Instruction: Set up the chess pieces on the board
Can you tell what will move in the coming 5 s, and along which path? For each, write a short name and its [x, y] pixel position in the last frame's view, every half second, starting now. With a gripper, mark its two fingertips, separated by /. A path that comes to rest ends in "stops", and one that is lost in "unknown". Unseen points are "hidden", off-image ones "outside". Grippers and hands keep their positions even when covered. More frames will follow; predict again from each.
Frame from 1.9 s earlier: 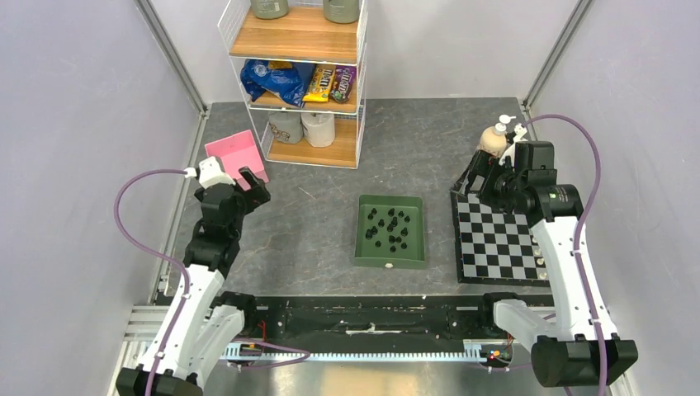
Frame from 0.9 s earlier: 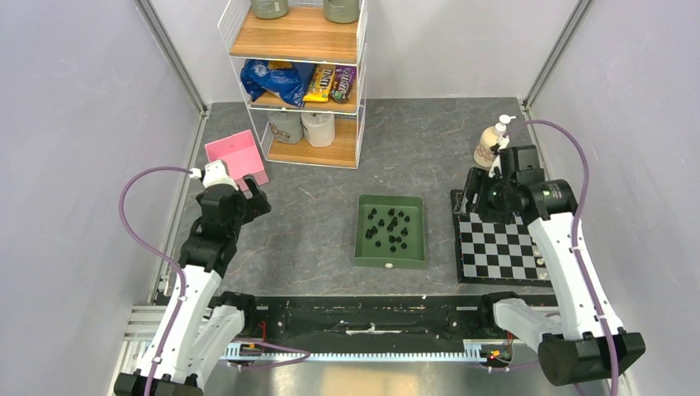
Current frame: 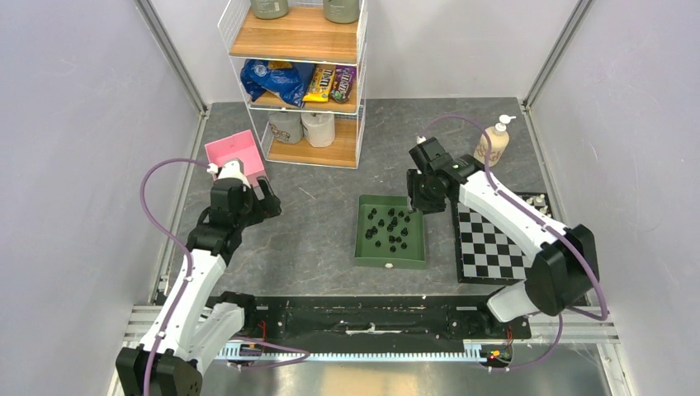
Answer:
black chess pawn: [407, 219] [407, 219] [407, 219] [407, 219] [407, 219] hidden hidden [476, 198] stops
robot's right gripper: [409, 211]/[423, 211] [403, 213]/[410, 213] [405, 213]/[411, 213] [406, 215]/[410, 215] [408, 215]/[409, 215] [413, 200]/[413, 200] [475, 189]/[475, 189] [480, 196]/[480, 196] [477, 196]/[477, 196] stops

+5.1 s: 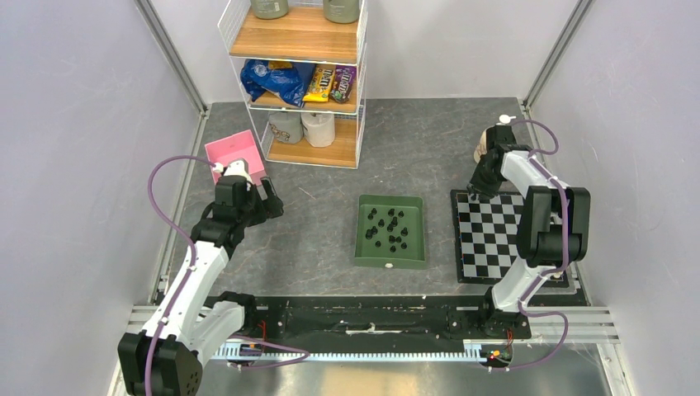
black chess pawn: [400, 213] [400, 213] [400, 213] [400, 213] [400, 213] [400, 213] [400, 213] hidden hidden [475, 208] [475, 207]
robot's right gripper: [472, 193]/[479, 197] [475, 172]/[493, 181] [422, 184]/[435, 186] [403, 206]/[412, 206] [400, 210]/[408, 210] [400, 210]/[405, 211] [401, 210]/[404, 210] [402, 212]/[403, 212] [417, 190]/[417, 190] [471, 209]/[471, 209] [477, 209]/[478, 210]

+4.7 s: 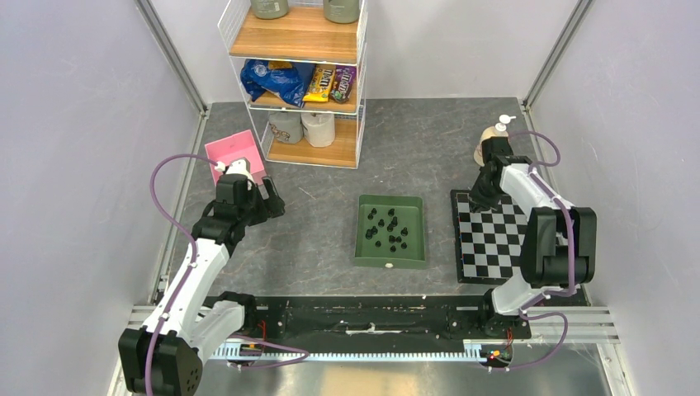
robot's right gripper: [475, 209]/[476, 209] [477, 207]/[478, 208] [475, 204]/[479, 206] [474, 193]/[487, 200] [411, 196]/[425, 198] [374, 208]/[386, 208] [371, 207]/[379, 207] [370, 207]/[377, 207] [373, 208]/[376, 208] [374, 207]/[374, 207] [374, 200]/[374, 200]

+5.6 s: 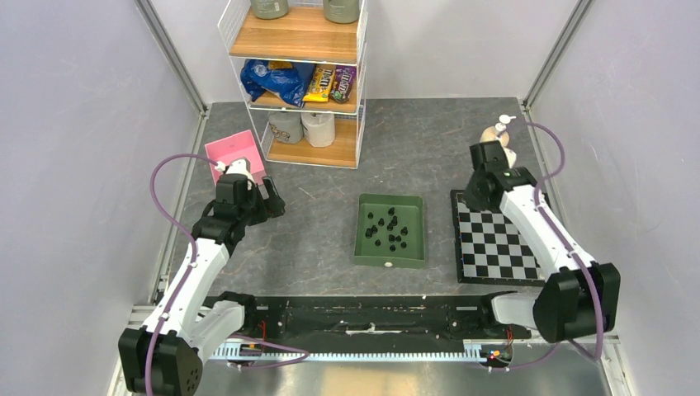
robot's right gripper: [470, 204]/[470, 204] [482, 221]/[482, 221] [479, 217]/[479, 217] [478, 214]/[479, 214] [478, 215]/[478, 215] [478, 217]/[479, 217] [478, 213]/[479, 214] [477, 214]/[480, 215] [475, 205]/[487, 211] [387, 193]/[399, 194] [366, 210]/[375, 209]

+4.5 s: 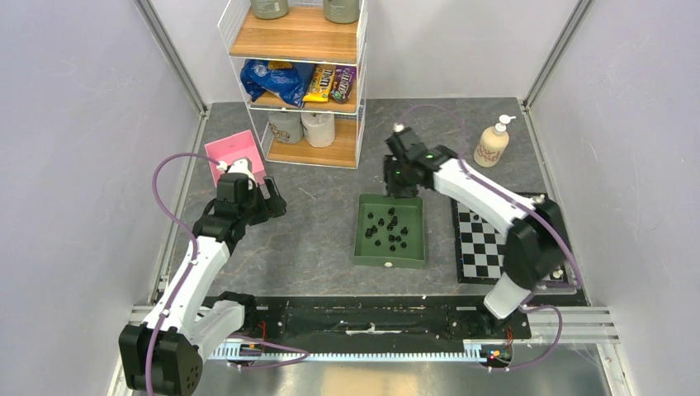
black chess pawn: [370, 216] [370, 216] [370, 216] [370, 216] [370, 216] [370, 216] [370, 216] hidden hidden [478, 230] [478, 227]
robot's right gripper: [384, 194]/[396, 195] [366, 210]/[375, 209] [367, 212]/[373, 211] [368, 211]/[373, 210] [369, 211]/[373, 211] [370, 211]/[371, 211] [373, 208]/[373, 208] [451, 205]/[451, 205] [483, 233]/[483, 233] [481, 227]/[481, 227] [481, 222]/[481, 223]

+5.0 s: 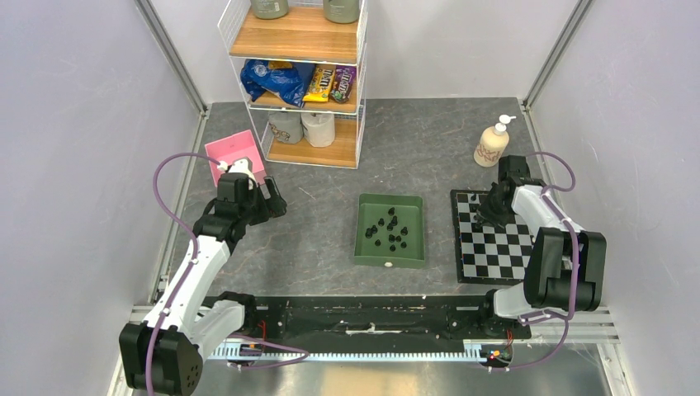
robot's right gripper: [481, 222]/[481, 222] [481, 223]/[482, 223] [480, 223]/[482, 224] [478, 222]/[482, 224] [481, 206]/[493, 213] [453, 193]/[470, 200] [398, 209]/[412, 210] [394, 230]/[404, 230] stops

